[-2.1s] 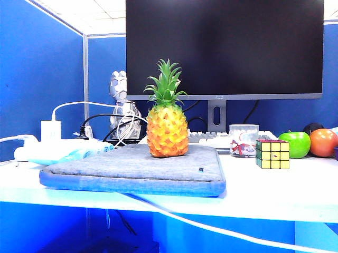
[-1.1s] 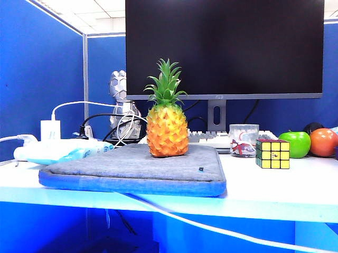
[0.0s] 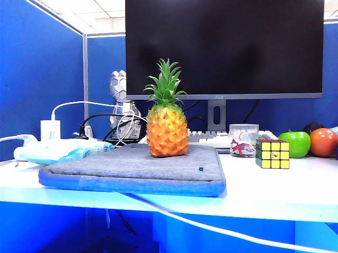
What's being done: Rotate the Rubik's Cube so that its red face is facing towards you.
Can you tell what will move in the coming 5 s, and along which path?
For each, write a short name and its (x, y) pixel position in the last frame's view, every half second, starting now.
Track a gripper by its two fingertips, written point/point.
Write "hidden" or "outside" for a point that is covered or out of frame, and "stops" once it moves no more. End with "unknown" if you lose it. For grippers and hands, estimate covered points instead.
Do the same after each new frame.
Rubik's Cube: (273, 154) (273, 154) (273, 154) (273, 154) (273, 154) (273, 154) (271, 154) (266, 153) (260, 152) (257, 146) (259, 122)
robot's left gripper: outside (171, 30)/(171, 30) (214, 73)/(214, 72) (226, 109)/(252, 85) (236, 100)/(267, 82) (236, 100)/(275, 93) (217, 115)/(253, 110) (218, 115)/(254, 110) (214, 116)/(249, 110) (212, 118)/(247, 112) (210, 119)/(245, 113)
robot's right gripper: outside (300, 39)/(301, 40) (309, 99)/(310, 99) (286, 121)/(312, 136) (281, 117)/(310, 134) (272, 124)/(303, 137) (253, 139)/(284, 151) (248, 147)/(280, 157) (243, 150)/(272, 159) (246, 150)/(268, 157) (247, 122)/(268, 128)

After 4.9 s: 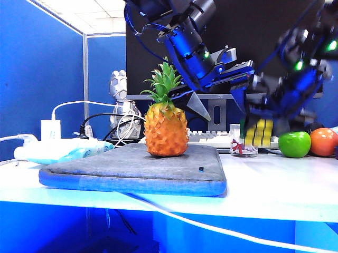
Rubik's Cube: (257, 132) (266, 90) (284, 80) (289, 130) (283, 156) (280, 157) stops
robot's left gripper: (211, 120)/(246, 114) (196, 114)/(228, 106) (201, 110)/(232, 98) (206, 107)/(237, 92) (206, 107)/(237, 92) (210, 108)/(241, 91) (214, 108)/(245, 89) (215, 101)/(245, 79) (214, 103)/(245, 81) (215, 105)/(246, 82) (214, 108)/(245, 85)
robot's right gripper: (245, 131)/(267, 136) (253, 86)/(275, 91) (274, 90)/(299, 96) (273, 131)/(300, 138) (269, 155)/(296, 162) (262, 155)/(300, 172) (263, 109)/(300, 120) (275, 81)/(311, 93) (272, 107)/(310, 120) (255, 112)/(292, 123) (267, 125)/(306, 131)

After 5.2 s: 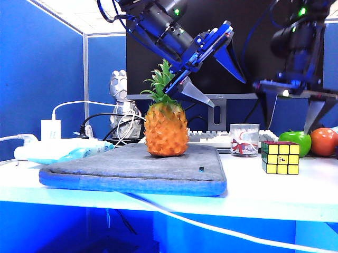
Rubik's Cube: (280, 158) (279, 158) (278, 158) (278, 156) (262, 142) (258, 104) (265, 55) (273, 1) (288, 52) (292, 106) (288, 132)
robot's left gripper: (215, 107)/(245, 85) (214, 108)/(245, 85) (214, 108)/(245, 85) (214, 108)/(245, 85) (206, 110)/(237, 92) (177, 79)/(206, 64) (162, 57)/(190, 41) (155, 58)/(182, 43) (157, 56)/(184, 41) (160, 56)/(186, 38) (161, 58)/(187, 40)
robot's right gripper: (267, 129)/(306, 136) (254, 138)/(292, 146) (255, 147)/(292, 153) (262, 159)/(287, 162) (245, 148)/(266, 151) (249, 122)/(270, 123) (247, 61)/(268, 62) outside outside (270, 101)/(297, 105) (259, 141)/(284, 144)

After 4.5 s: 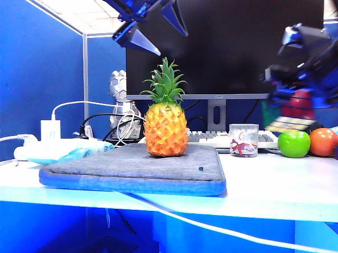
Rubik's Cube: (289, 111) (288, 134) (291, 151) (288, 150) (278, 149) (275, 150) (275, 155) stops
robot's left gripper: (160, 56)/(187, 38) (161, 59)/(187, 40) (167, 66)/(190, 40) (173, 63)/(191, 21) (211, 66)/(243, 39) (205, 68)/(239, 42) (205, 69)/(239, 42) (200, 71)/(234, 48) (193, 71)/(226, 54) (184, 77)/(217, 63) (185, 77)/(218, 65)
robot's right gripper: (267, 101)/(294, 105) (258, 140)/(283, 143) (275, 145)/(300, 148) (270, 147)/(294, 150) (264, 149)/(286, 153) (260, 150)/(282, 154) (255, 163)/(289, 171) (255, 156)/(288, 166) (266, 115)/(298, 122) (282, 119)/(316, 127) (304, 148)/(305, 148)

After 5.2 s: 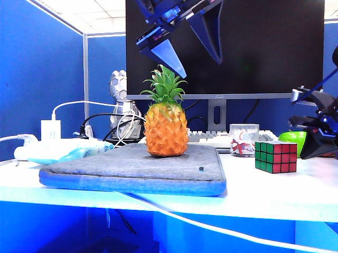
robot's left gripper: (185, 77)/(218, 65) (185, 77)/(218, 64) (184, 78)/(218, 65) (185, 77)/(218, 64) (185, 76)/(219, 63) (186, 77)/(220, 63) (185, 77)/(220, 63) (185, 77)/(219, 64) (169, 18)/outside outside outside
robot's right gripper: (302, 156)/(303, 156) (295, 153)/(296, 153) (283, 154)/(284, 154) (297, 153)/(297, 153) (280, 149)/(281, 149) (267, 149)/(268, 150) (262, 151)/(263, 151) (251, 137)/(252, 137) (292, 37)/(293, 37) outside outside

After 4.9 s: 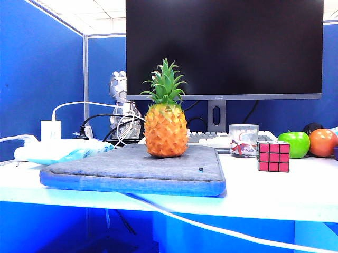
robot's right gripper: outside outside outside (335, 57)/(336, 58) (328, 57)/(329, 57) (325, 52)/(326, 53) (320, 55)/(321, 55) (322, 62)/(323, 62) stops

